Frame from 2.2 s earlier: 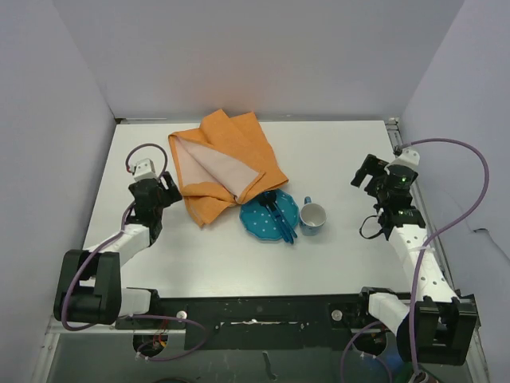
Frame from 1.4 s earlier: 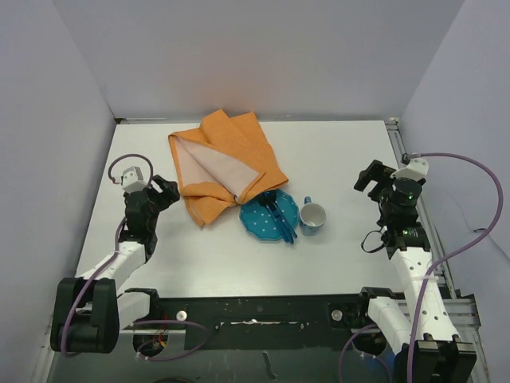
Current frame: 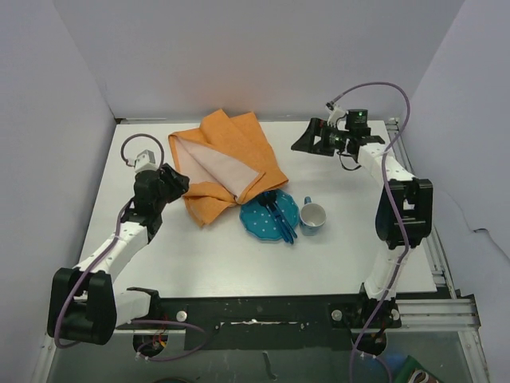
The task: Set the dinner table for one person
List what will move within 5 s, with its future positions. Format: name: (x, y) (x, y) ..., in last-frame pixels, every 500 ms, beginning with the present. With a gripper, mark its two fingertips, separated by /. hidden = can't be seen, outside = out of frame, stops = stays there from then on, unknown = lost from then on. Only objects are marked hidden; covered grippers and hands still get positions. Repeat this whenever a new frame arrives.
robot's left gripper: (177, 184)/(187, 178) (181, 189)/(192, 184) (177, 190)/(188, 184) (177, 192)/(188, 187) (182, 194)/(190, 190) (186, 194)/(192, 191) (185, 191)/(191, 189) (192, 184)/(198, 181) (204, 179)/(211, 176) (229, 178)/(230, 178) (200, 186)/(202, 185)
robot's right gripper: (291, 148)/(307, 151) (275, 158)/(289, 160) (271, 170)/(285, 173) (267, 175)/(268, 175) (243, 167)/(244, 167) (217, 191)/(218, 191) (208, 206)/(214, 203) (207, 193)/(212, 182) (255, 166)/(269, 161) (255, 186)/(269, 183) (255, 179)/(269, 175)

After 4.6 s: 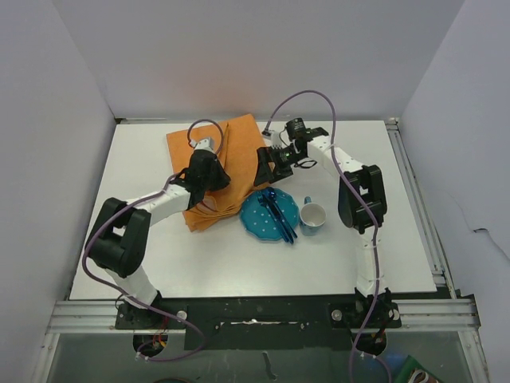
orange cloth: (219, 169) (220, 169) (221, 169) (221, 169) (220, 169) (220, 169) (218, 169) (213, 166) (206, 162) (194, 157) (193, 158)
robot's left gripper: (228, 179)/(229, 178) (194, 186)/(195, 186) (165, 196)/(166, 195) (182, 176)/(183, 175) (166, 177)/(177, 171) (170, 176)/(183, 168) (170, 171)/(172, 170) (171, 167)/(172, 166) (168, 139)/(169, 138) (154, 135)/(156, 134) (158, 124)/(163, 122)
robot's right gripper: (255, 184)/(269, 182) (256, 179)/(269, 175) (256, 179)/(270, 176) (266, 153)/(282, 150) (272, 174)/(287, 175) (270, 170)/(285, 169) (270, 173)/(285, 171) (274, 172)/(288, 170) (273, 190)/(288, 187) (270, 203)/(285, 198) (261, 206)/(276, 201)

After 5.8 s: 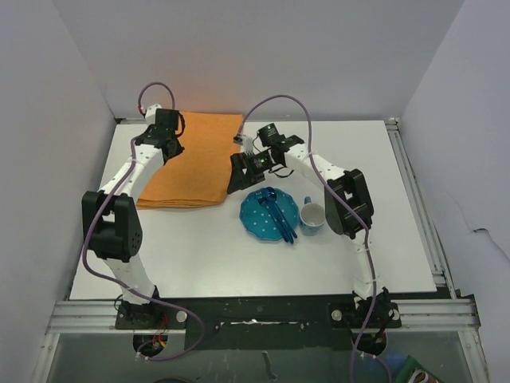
orange cloth: (192, 160) (192, 160) (192, 160) (191, 162) (200, 174) (207, 185) (209, 190) (213, 201) (207, 197) (200, 193) (194, 192)
robot's left gripper: (167, 153)/(172, 150) (167, 154)/(172, 151) (166, 154)/(171, 152) (165, 157)/(171, 155) (166, 159)/(171, 157) (166, 159)/(171, 157) (169, 164)/(174, 161) (192, 165)/(193, 165) (216, 165)/(217, 164) (191, 157)/(192, 156) (166, 162)/(167, 161)
robot's right gripper: (228, 192)/(240, 188) (219, 190)/(230, 188) (215, 188)/(225, 187) (213, 189)/(214, 188) (205, 169)/(206, 168) (213, 193)/(222, 189) (213, 192)/(224, 184) (228, 196)/(239, 184) (235, 201)/(246, 191) (240, 205)/(252, 198) (261, 204)/(276, 199)

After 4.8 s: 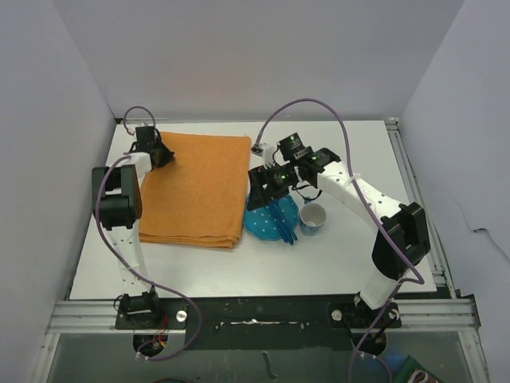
orange cloth: (196, 190) (189, 197) stops
blue polka-dot plate: (269, 215) (269, 215) (269, 215) (269, 215) (272, 219) (275, 234) (276, 240) (277, 245) stops
blue fork: (274, 218) (274, 218) (274, 218) (274, 218) (275, 223) (279, 238) (280, 244) (281, 250) stops
blue knife: (277, 217) (277, 217) (277, 217) (277, 217) (279, 223) (283, 239) (285, 246) (286, 251) stops
blue spoon: (281, 212) (282, 214) (282, 215) (282, 215) (285, 220) (289, 235) (291, 241) (292, 246) stops
robot's left gripper: (171, 159)/(172, 158) (155, 173)/(156, 172) (159, 162)/(160, 161) (181, 165)/(182, 165) (185, 162)/(186, 161) (185, 163)/(186, 162) (185, 165)/(187, 164) (176, 165)/(177, 164) (134, 185)/(135, 184) (133, 193)/(146, 184) (140, 191)/(141, 191)
robot's right gripper: (248, 208)/(261, 201) (268, 202)/(282, 198) (269, 185)/(271, 185) (260, 179)/(261, 178) (258, 193)/(259, 193) (263, 208)/(265, 207) (262, 217)/(264, 216) (253, 197)/(261, 194) (240, 217)/(249, 211) (245, 229)/(261, 219) (248, 229)/(264, 220)

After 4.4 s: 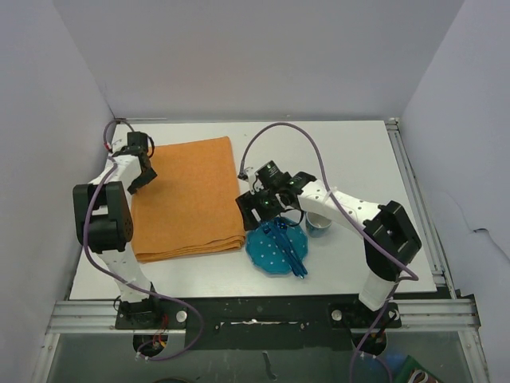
orange cloth: (186, 199) (186, 199) (190, 199) (189, 199) (188, 199) (188, 199) (187, 199) (186, 200) (183, 201) (186, 198) (195, 190)
robot's left gripper: (133, 192)/(145, 183) (140, 192)/(141, 191) (169, 162)/(170, 161) (179, 167)/(181, 166) (140, 175)/(141, 174) (139, 178)/(150, 171) (124, 159)/(134, 151) (130, 158)/(140, 151) (124, 161)/(126, 160) (134, 147)/(136, 146) (199, 116)/(200, 115)
robot's right gripper: (246, 228)/(262, 217) (247, 229)/(263, 219) (247, 229)/(263, 220) (248, 229)/(263, 220) (252, 234)/(267, 225) (251, 233)/(267, 225) (253, 236)/(269, 227) (251, 236)/(265, 229) (250, 236)/(264, 229) (249, 236)/(262, 229) (244, 240)/(257, 233)

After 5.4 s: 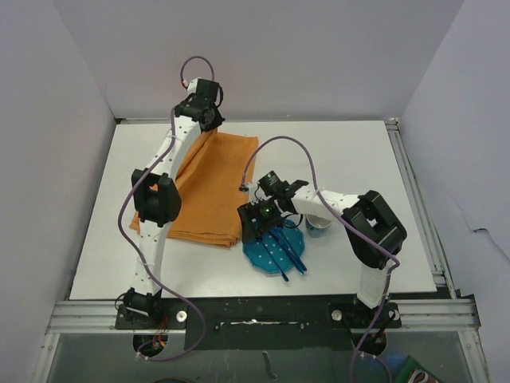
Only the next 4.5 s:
orange cloth: (198, 187) (198, 187) (198, 187) (199, 187) (200, 186) (200, 186) (201, 186) (202, 186) (207, 186) (214, 186)
robot's left gripper: (215, 125)/(217, 125) (239, 133)/(241, 132) (247, 137)/(248, 137) (248, 133)/(250, 133) (249, 123)/(250, 123) (248, 124)/(249, 124) (245, 131)/(246, 131) (234, 125)/(235, 124) (220, 129)/(222, 129) (221, 136)/(223, 136)
robot's right gripper: (243, 242)/(256, 235) (240, 234)/(253, 226) (218, 208)/(231, 198) (217, 222)/(227, 218) (206, 216)/(212, 217) (199, 220)/(207, 218) (195, 221)/(196, 221) (224, 202)/(225, 201) (256, 173)/(258, 173) (281, 164)/(283, 163)

